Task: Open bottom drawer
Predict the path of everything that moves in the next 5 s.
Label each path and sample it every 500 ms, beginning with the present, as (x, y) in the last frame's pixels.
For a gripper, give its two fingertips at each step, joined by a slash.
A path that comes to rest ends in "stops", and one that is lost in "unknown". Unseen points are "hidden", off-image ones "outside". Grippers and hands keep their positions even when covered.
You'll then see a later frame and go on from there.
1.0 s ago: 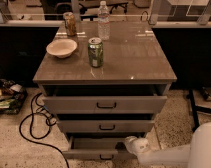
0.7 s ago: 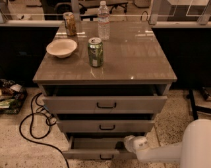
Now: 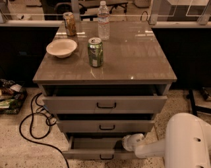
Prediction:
grey drawer with black handle: (106, 145) (106, 146) (106, 147) (106, 148) (106, 150) (106, 152) (106, 154) (106, 155) stops
robot gripper: (126, 147)/(127, 150) (126, 148)/(127, 151) (126, 150)/(127, 152) (126, 152)/(127, 154) (125, 154)/(127, 157) (125, 158)/(127, 161) (126, 161)/(127, 163) (127, 164)/(128, 166) (127, 167)/(129, 167) outside outside

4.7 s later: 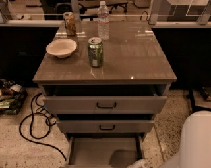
robot gripper: outside (127, 164)/(128, 167) (127, 161)/(128, 164) (127, 157)/(128, 160) (127, 158)/(128, 161) (126, 161)/(127, 164) (124, 164)/(126, 166) stops

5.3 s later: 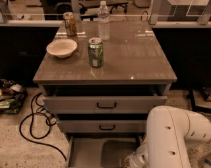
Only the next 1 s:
robot gripper: (124, 164)/(125, 167) (124, 160)/(126, 167) (124, 148)/(127, 167)

